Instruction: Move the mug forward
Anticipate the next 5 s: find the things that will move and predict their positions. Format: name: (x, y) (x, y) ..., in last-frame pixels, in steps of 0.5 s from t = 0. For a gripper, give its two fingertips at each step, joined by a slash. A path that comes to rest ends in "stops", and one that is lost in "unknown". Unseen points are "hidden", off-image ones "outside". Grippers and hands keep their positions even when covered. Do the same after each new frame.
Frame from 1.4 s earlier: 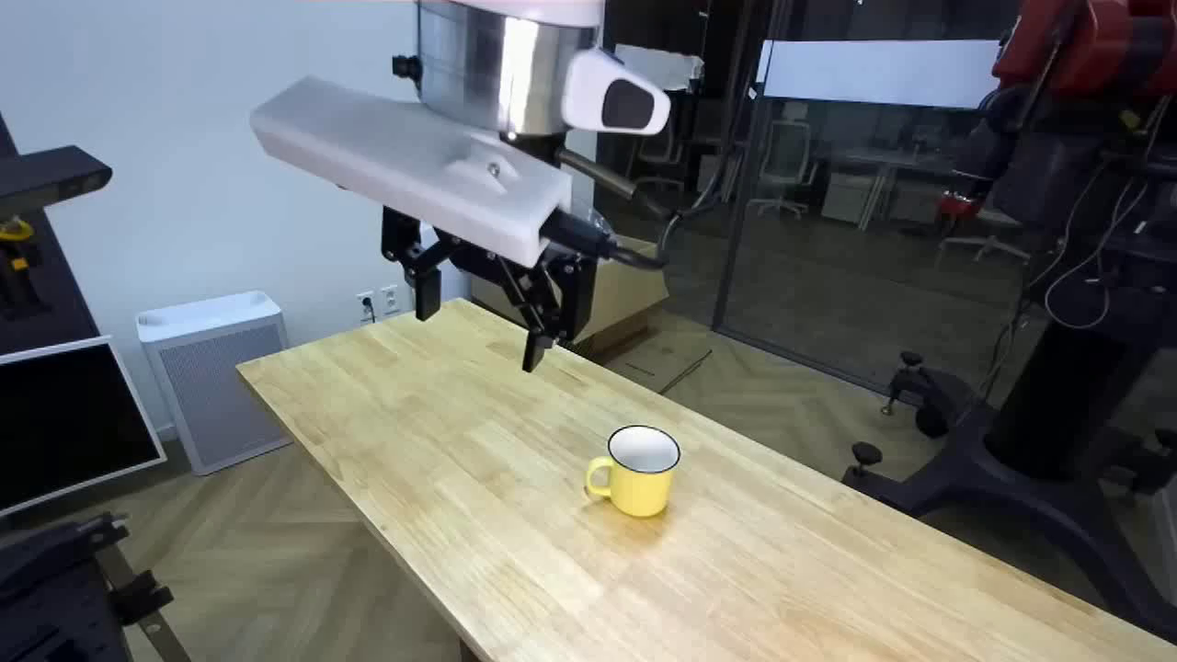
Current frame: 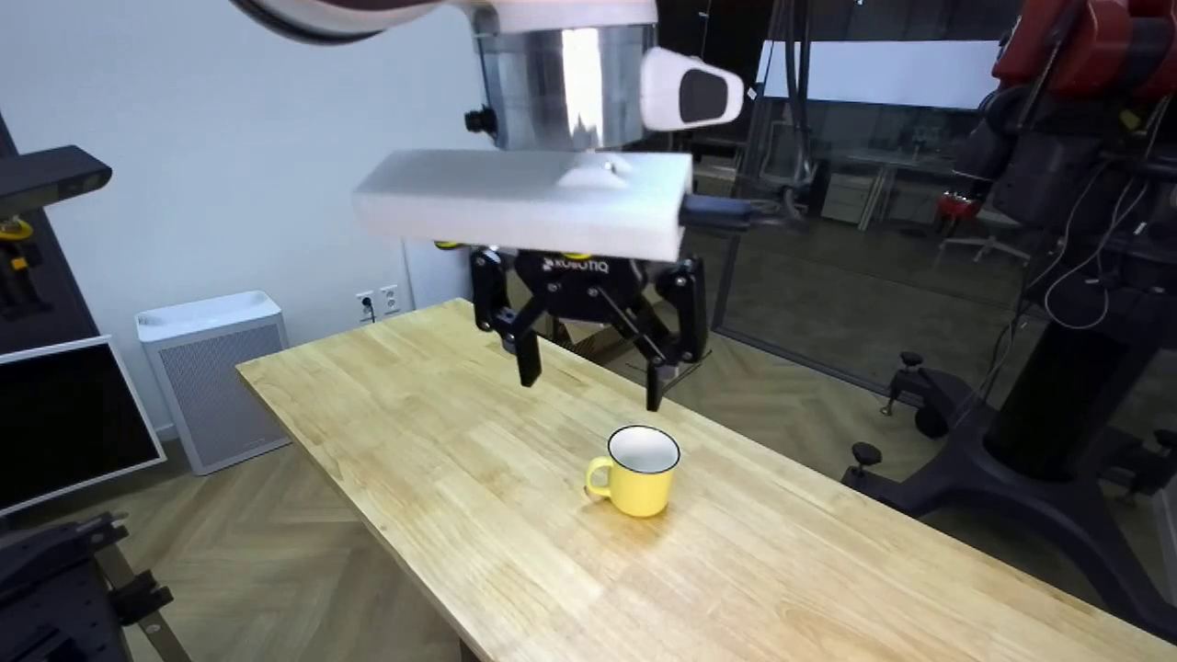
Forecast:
gripper: (649, 398)/(536, 378) (735, 490)/(619, 460) (714, 511)/(620, 483) (748, 496)/(657, 477) (738, 494)/(664, 476) (731, 491)/(660, 473) (694, 480)/(628, 459) (709, 480)/(643, 456) (721, 498)/(659, 472) (703, 509)/(675, 496) (689, 496)/(677, 490)

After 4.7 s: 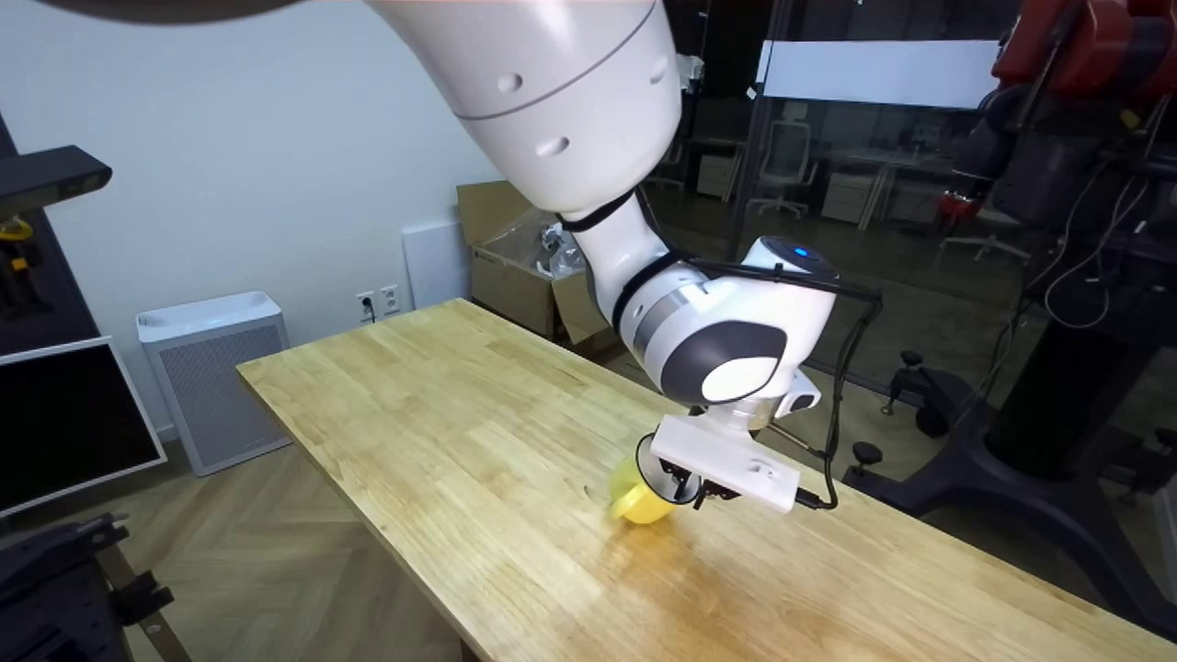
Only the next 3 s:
yellow mug: (655, 480) (643, 476) (638, 474) (607, 482) (540, 484) (520, 484) (519, 485)
gripper: (696, 505)/(680, 498) (679, 489)/(671, 485) (676, 488)/(668, 485) (644, 497)/(637, 493) (567, 515)/(560, 511) (550, 515)/(544, 510) (552, 522)/(524, 504)

